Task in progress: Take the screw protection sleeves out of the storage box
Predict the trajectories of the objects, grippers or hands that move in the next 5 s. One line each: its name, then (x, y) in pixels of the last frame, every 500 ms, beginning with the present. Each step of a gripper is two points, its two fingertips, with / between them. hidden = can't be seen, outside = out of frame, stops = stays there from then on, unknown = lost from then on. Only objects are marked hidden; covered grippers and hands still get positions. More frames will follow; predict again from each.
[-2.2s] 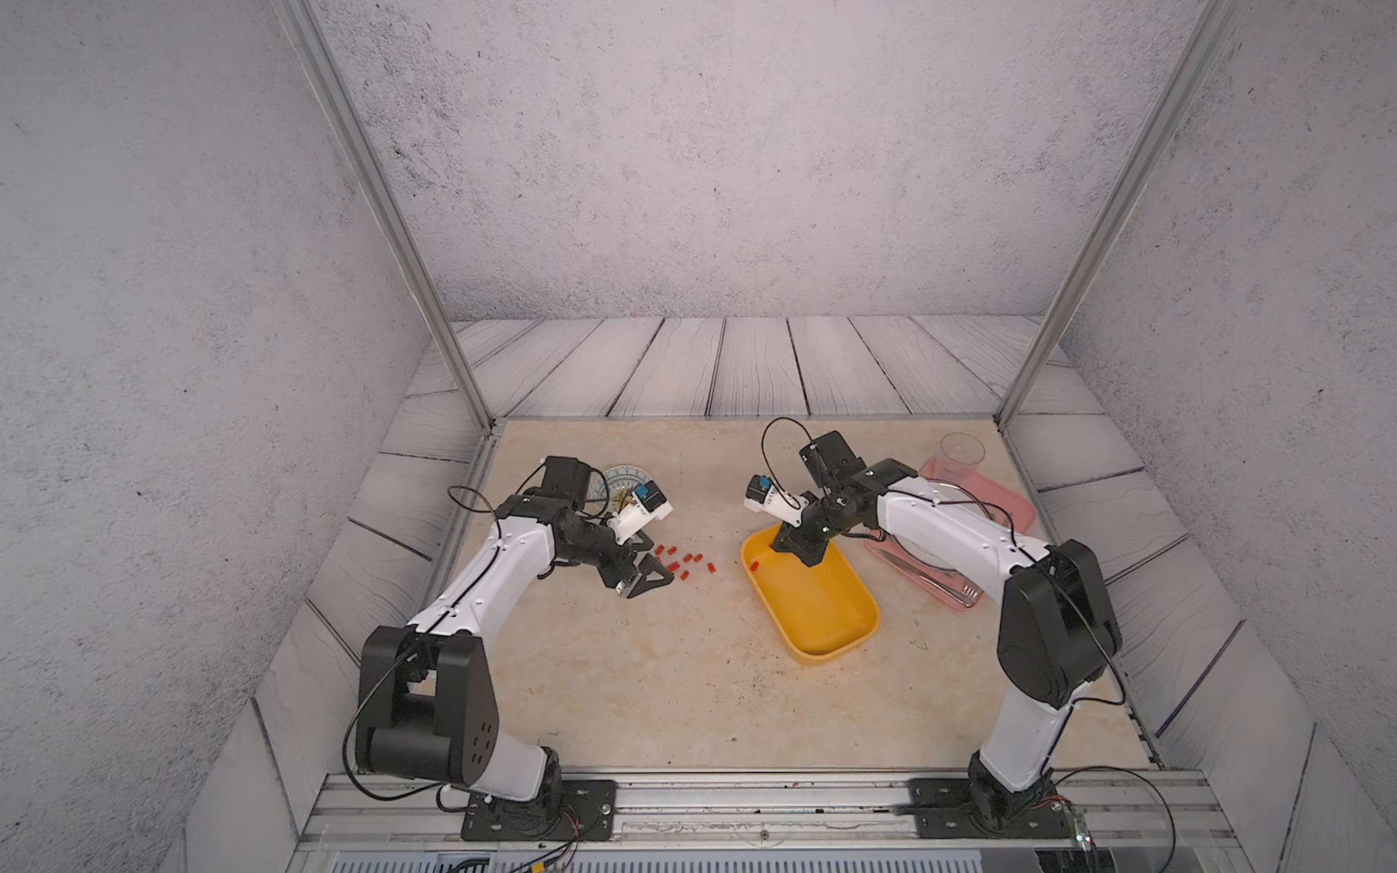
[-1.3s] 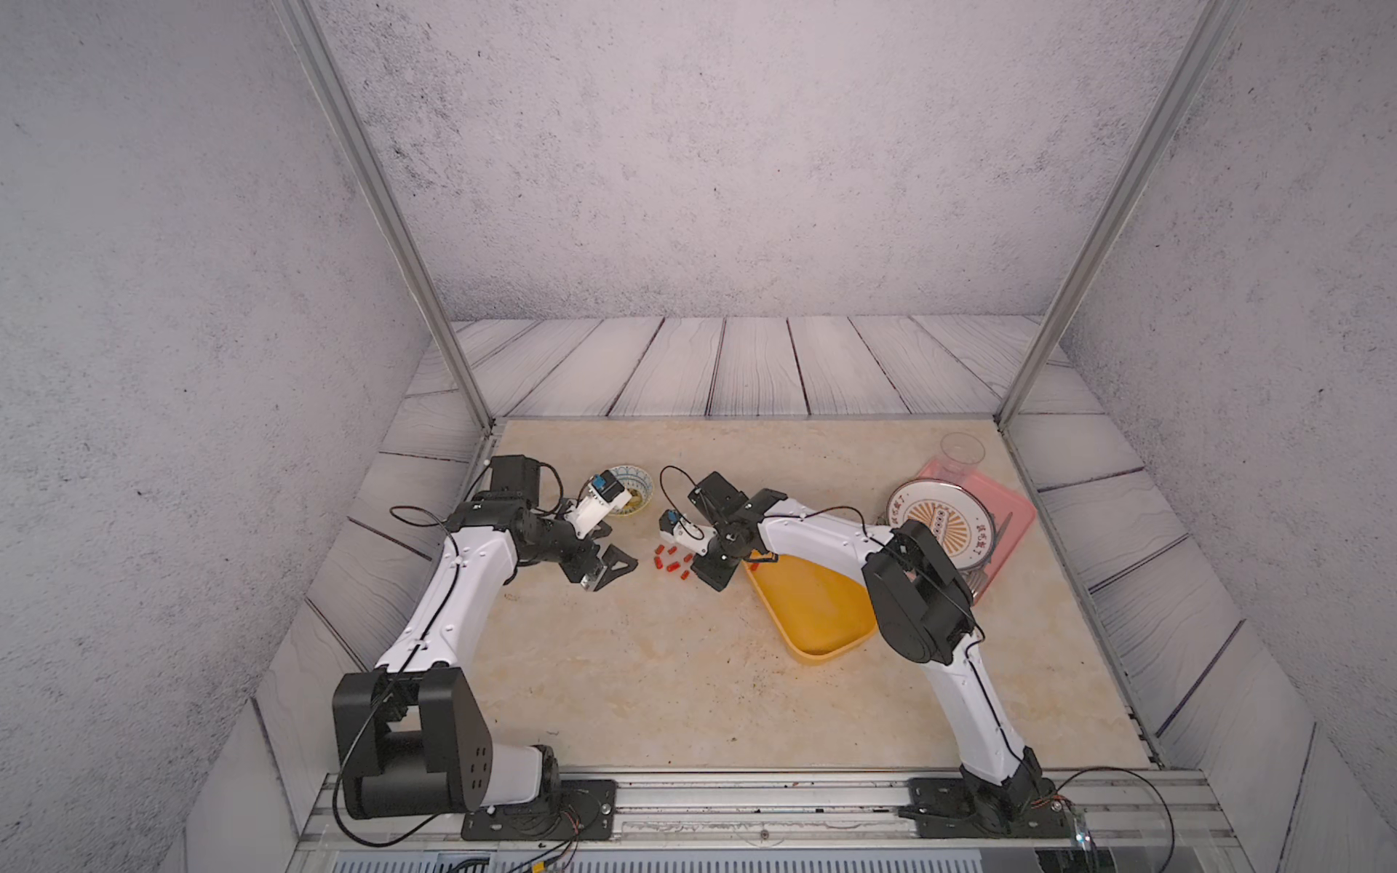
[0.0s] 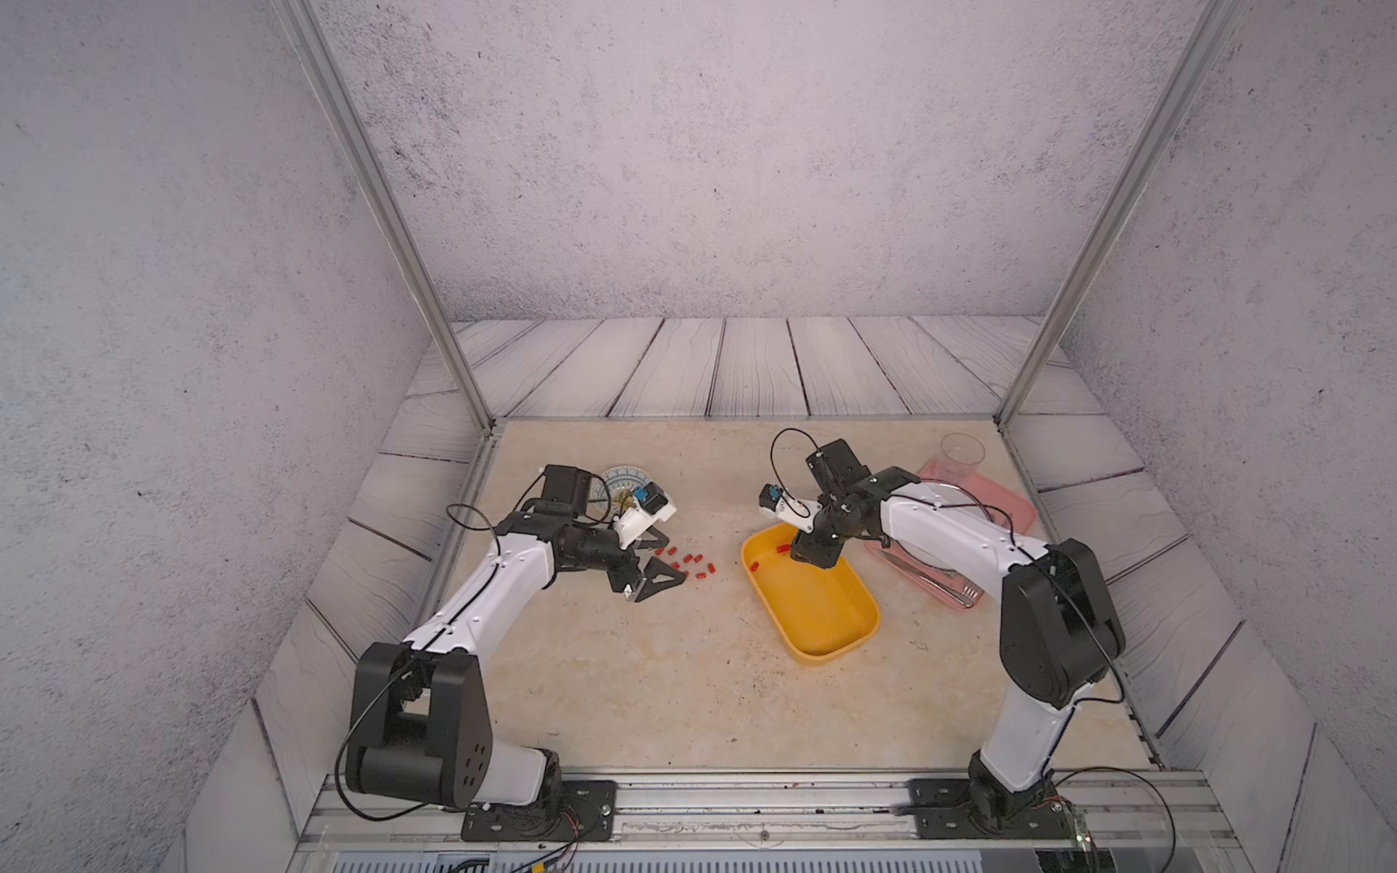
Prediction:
robot's left gripper: (666, 542)/(683, 577) (692, 524)/(712, 558) (694, 525)/(714, 559) (693, 531)/(713, 565) stops

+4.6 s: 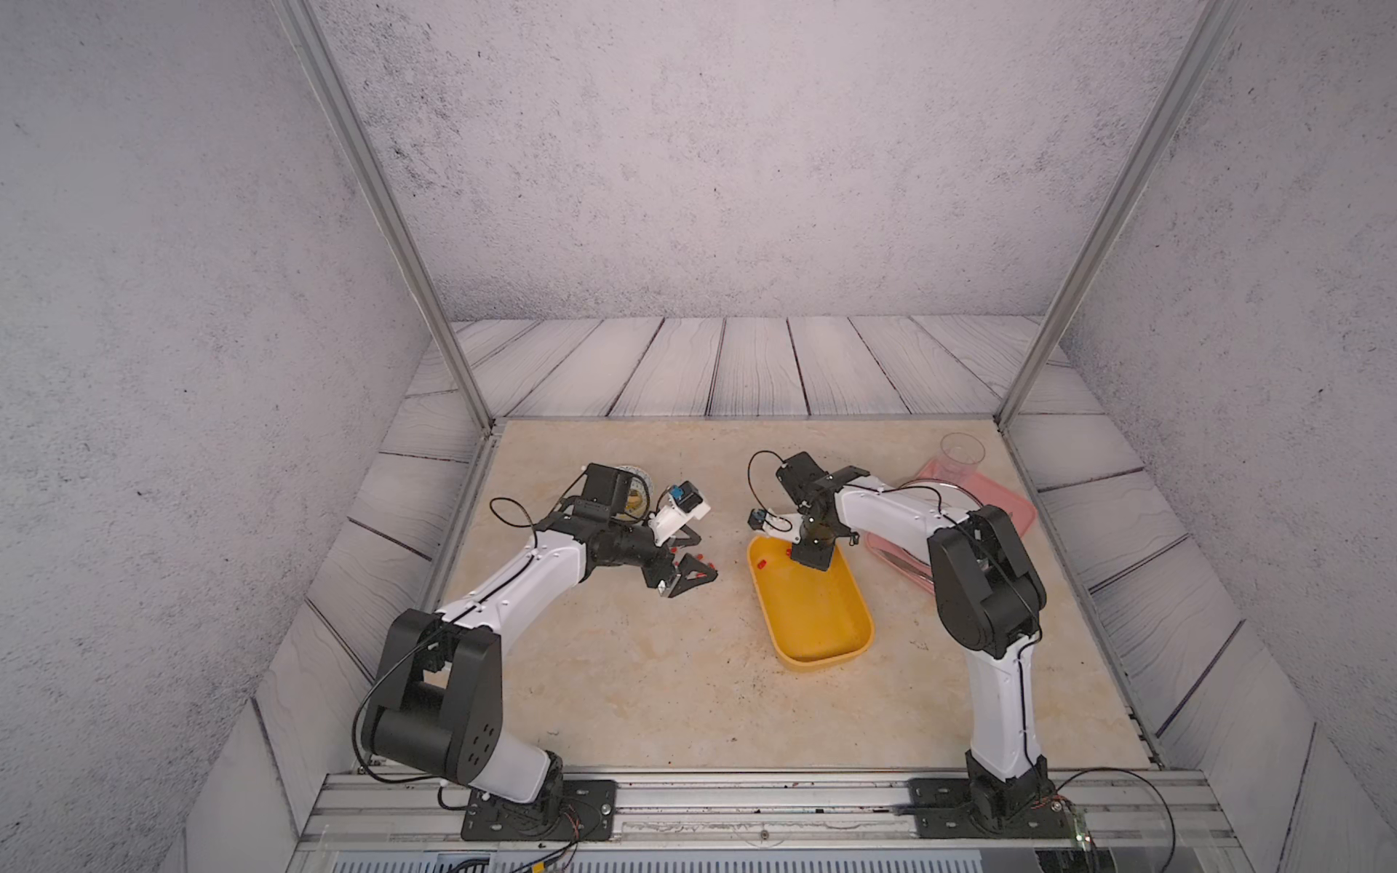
yellow storage box: (810, 598) (810, 596) (810, 597) (814, 599) (826, 606) (835, 610) stops
red screw protection sleeve: (762, 563) (762, 563) (762, 563) (763, 564) (773, 574) (781, 583) stops
robot's left gripper: (698, 540)/(715, 575) (698, 541)/(715, 576) (699, 541)/(716, 576) (700, 542)/(716, 577) (700, 543)/(716, 577) (700, 542)/(716, 577) (697, 539)/(715, 574) (698, 539)/(715, 574) (698, 540)/(715, 574) (696, 538)/(715, 571) (647, 508)/(674, 534)
robot's right gripper: (807, 554)/(808, 553) (803, 555)/(804, 552) (806, 554)/(810, 541) (806, 557)/(810, 544) (813, 566)/(814, 560) (813, 566)/(813, 565) (817, 564)/(820, 552) (818, 568)/(821, 554) (819, 564)/(820, 561) (815, 568)/(816, 566) (756, 544)/(756, 543)

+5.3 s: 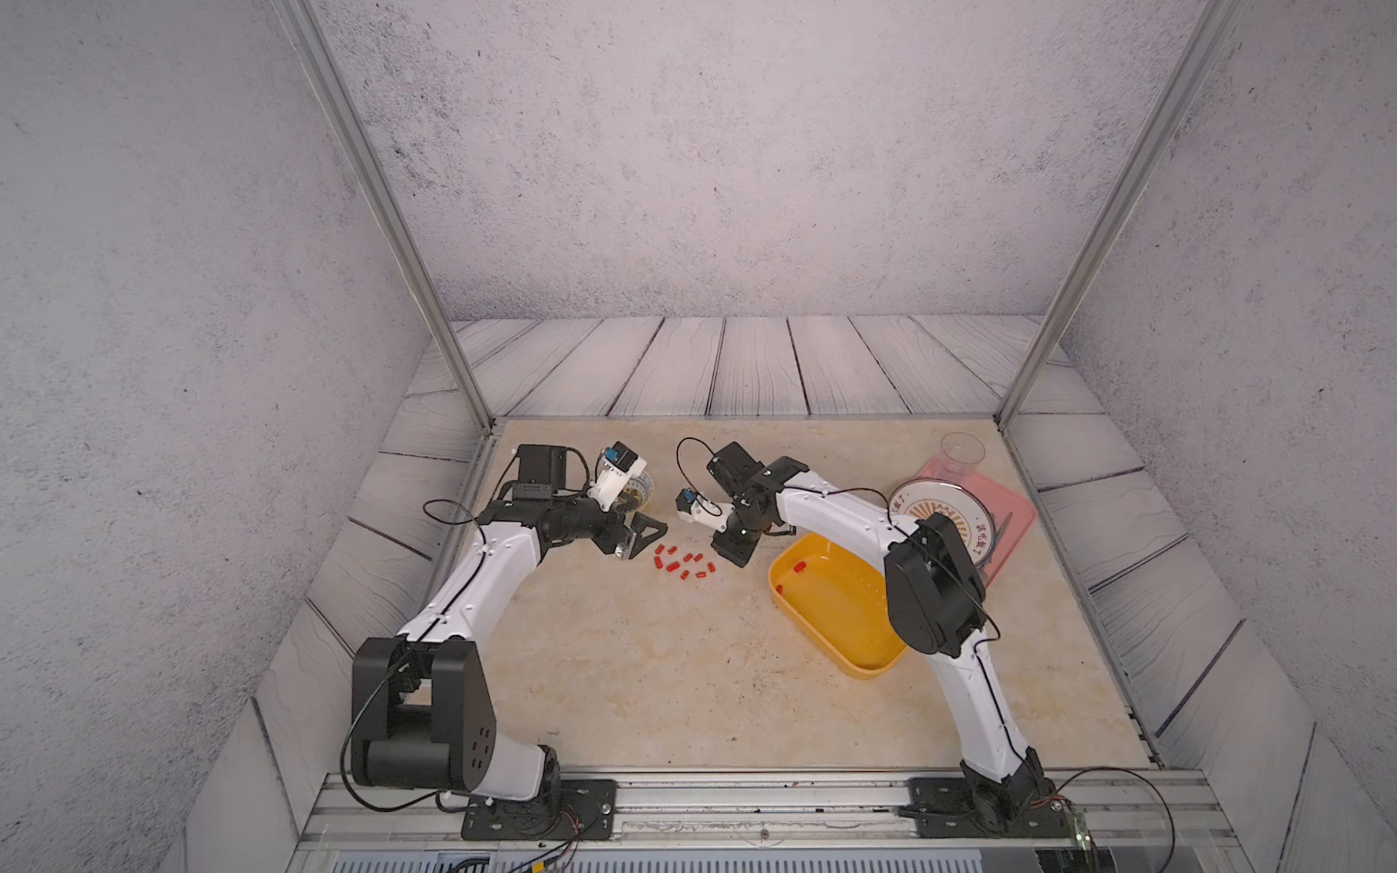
yellow storage box: (845, 605) (845, 605) (845, 605) (845, 605) (830, 611) (809, 622) (793, 630) stops
robot's left gripper: (635, 503)/(665, 529) (635, 507)/(666, 536) (684, 530)/(708, 562) (746, 566)/(772, 599) (750, 592)/(781, 601) (768, 590)/(778, 591) (752, 575)/(768, 577) (767, 557)/(783, 571) (774, 586)/(782, 603) stops
robot's right gripper: (722, 553)/(722, 551) (717, 559)/(725, 547) (803, 538)/(814, 523) (873, 591)/(895, 575) (877, 597)/(893, 589) (855, 599)/(868, 593) (850, 599)/(864, 592) (869, 562)/(888, 557) (888, 551)/(909, 547) stops

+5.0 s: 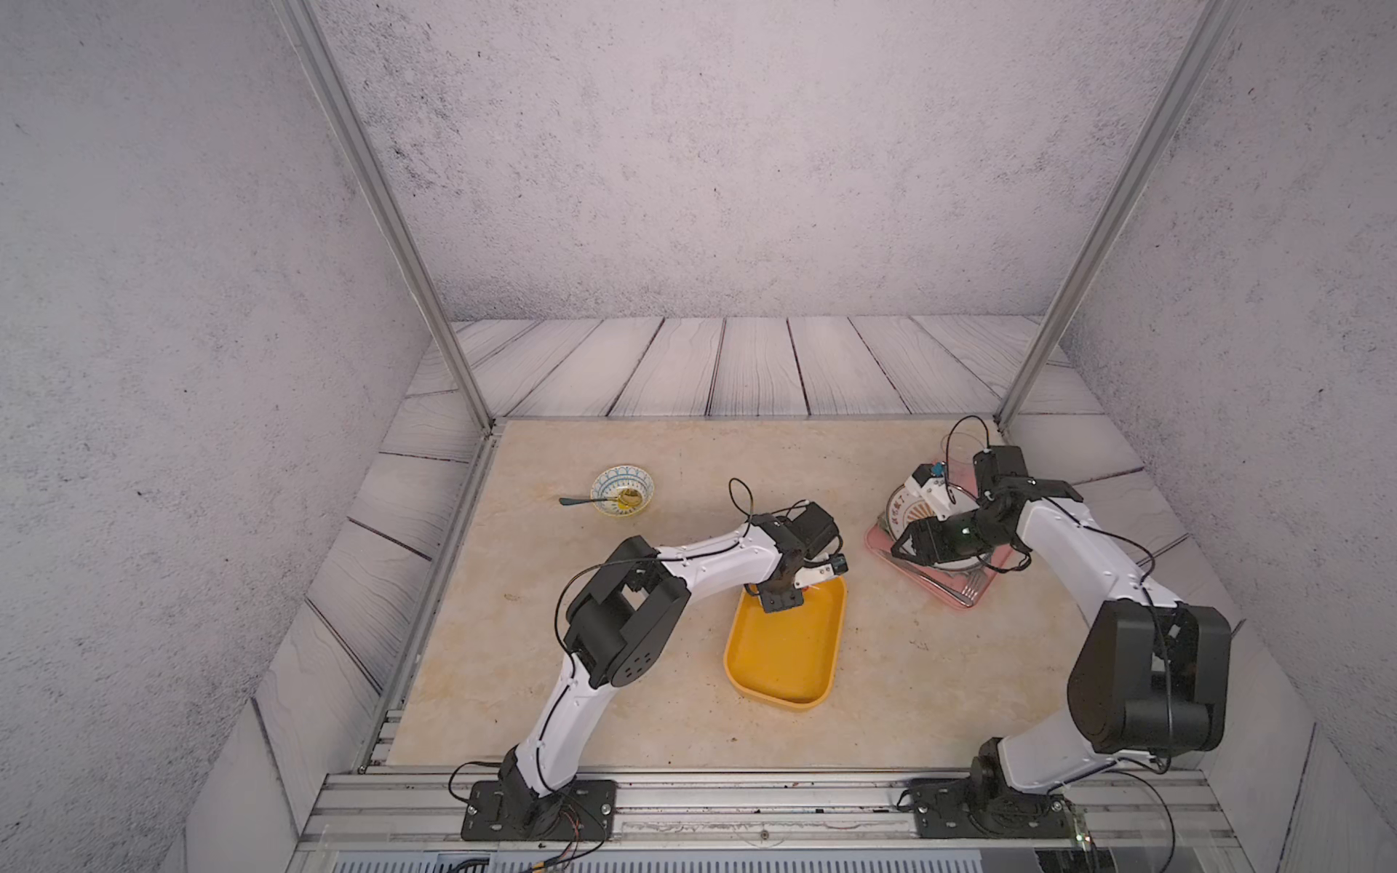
robot's left gripper: (772, 580)/(776, 597) (780, 599)/(784, 612) (796, 581)/(798, 594) (800, 584)/(800, 597) (803, 595)/(803, 603) (806, 595)/(807, 609) (810, 596)/(810, 613) (809, 604)/(809, 609) (795, 587)/(795, 589) (678, 582)/(680, 584) (669, 577)/(677, 589)
robot's right gripper: (893, 552)/(914, 550) (895, 552)/(916, 550) (895, 552)/(915, 551) (897, 552)/(918, 550) (899, 550)/(920, 549) (899, 551)/(919, 550) (900, 552)/(920, 551) (900, 552)/(920, 551) (902, 552)/(922, 550) (836, 593)/(852, 568) (823, 607)/(840, 578)

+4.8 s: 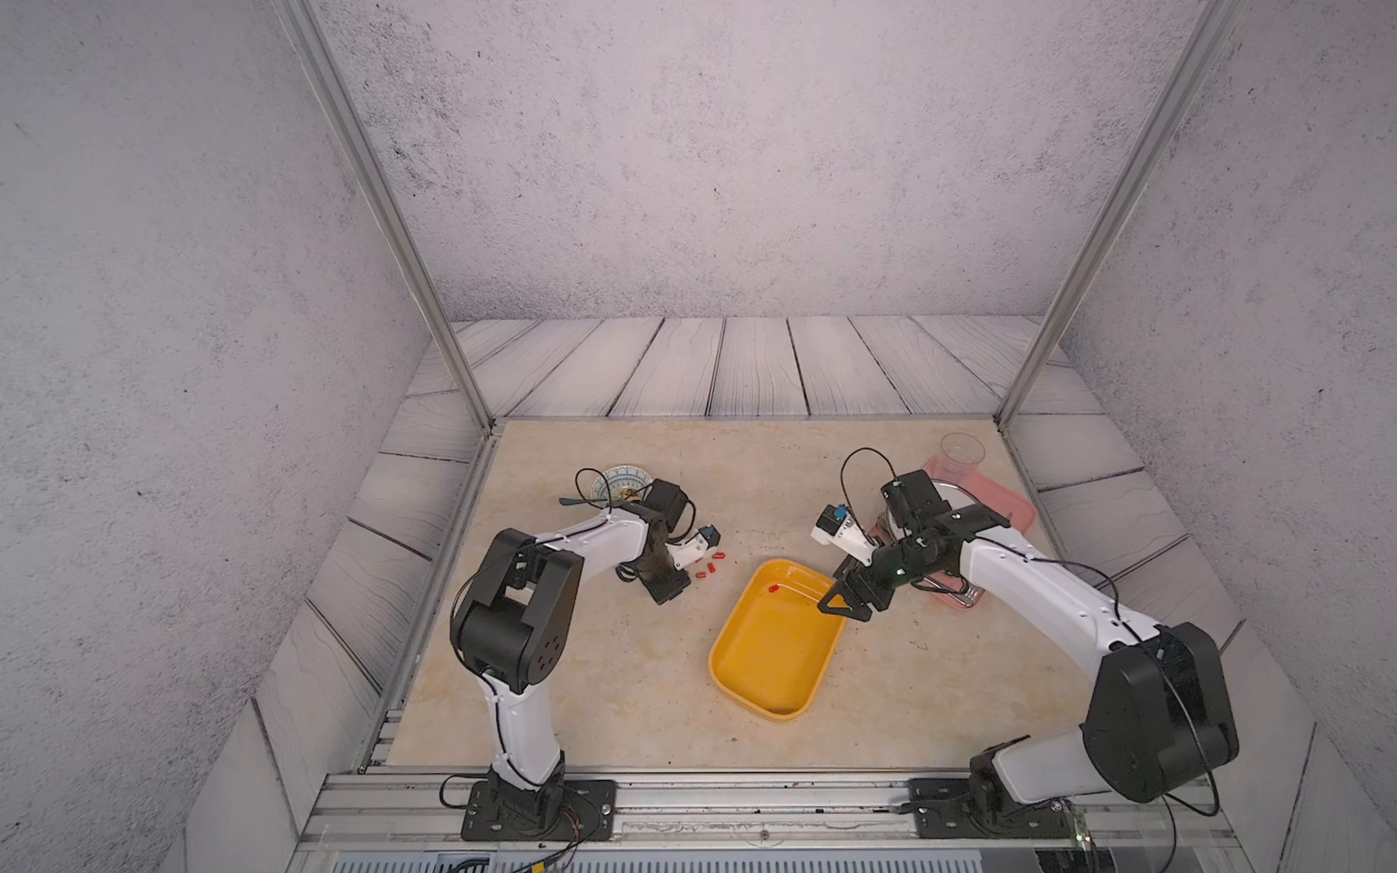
red screw protection sleeve: (773, 587) (773, 587) (773, 587) (776, 579) (787, 604) (798, 637) (808, 660) (817, 669) (822, 645) hidden hidden
robot's left gripper: (669, 586)/(673, 593) (672, 563)/(685, 580) (681, 564)/(695, 582) (696, 574)/(707, 595) (730, 603)/(736, 626) (752, 631)/(755, 655) (764, 638)/(767, 662) (778, 641)/(780, 666) (789, 642)/(791, 667) (793, 634)/(796, 659) (797, 621)/(795, 643)
robot's right gripper: (821, 607)/(837, 578) (830, 596)/(852, 569) (815, 588)/(825, 575) (819, 577)/(821, 574) (822, 561)/(824, 557) (822, 580)/(824, 577) (816, 585)/(818, 582) (818, 592)/(819, 589) (820, 599)/(821, 597) (819, 586)/(820, 584) (818, 587)/(823, 577)

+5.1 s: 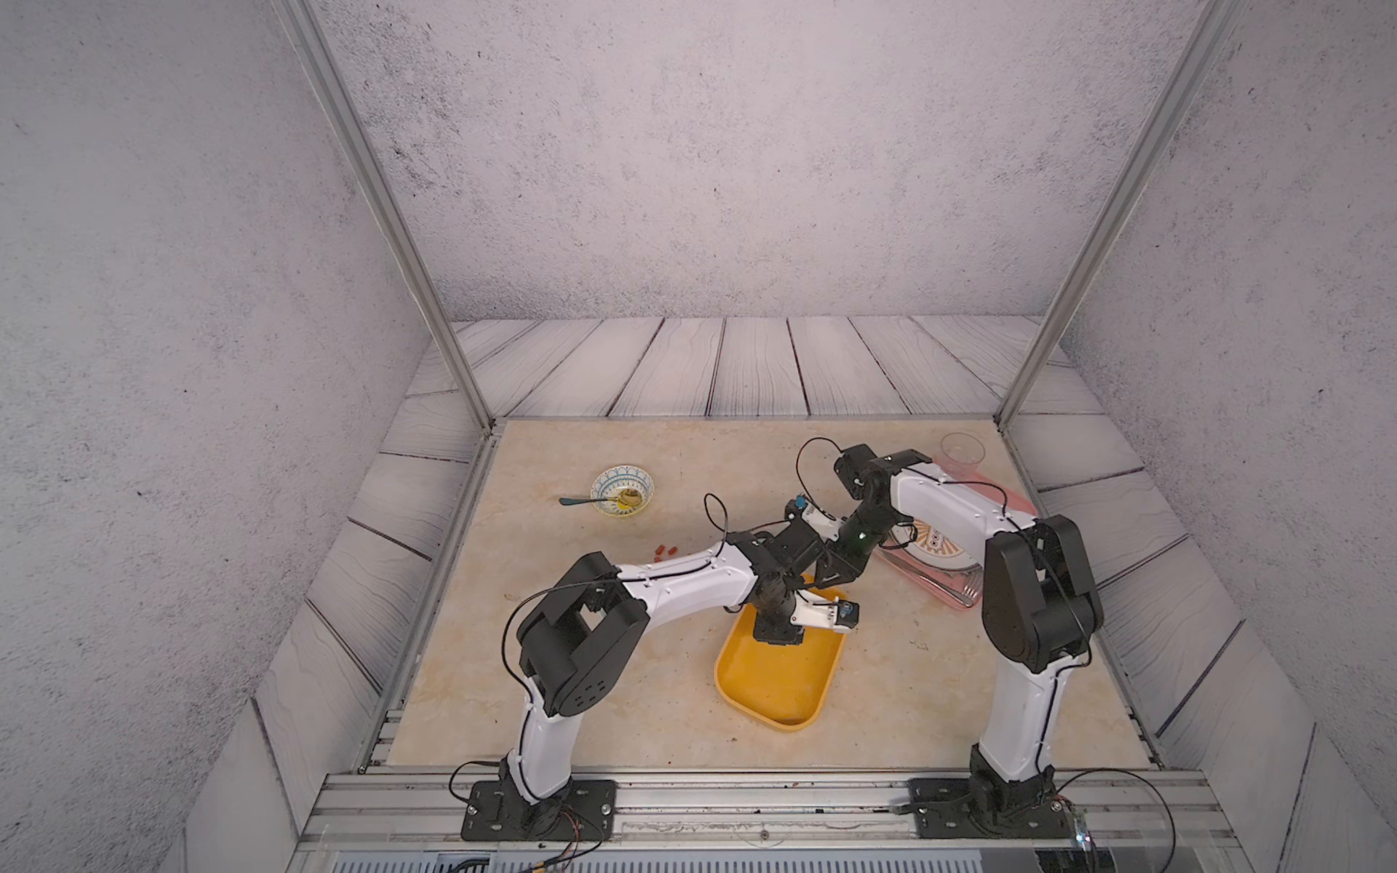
robot's left gripper: (798, 621)/(795, 642) (809, 612)/(803, 628) (817, 607)/(811, 620) (819, 602)/(812, 615) (819, 597)/(813, 610) (815, 601)/(814, 604) (805, 604)/(805, 605) (785, 593)/(785, 594) (683, 588)/(683, 590) (684, 586)/(690, 596) (661, 545)/(676, 572)
robot's right gripper: (818, 586)/(823, 576) (840, 576)/(847, 568) (850, 582)/(856, 575) (852, 579)/(858, 572) (852, 579)/(858, 572) (852, 580)/(858, 573) (852, 580)/(858, 573) (852, 579)/(858, 572) (846, 577)/(854, 568) (848, 574)/(859, 562) (896, 543)/(921, 522)

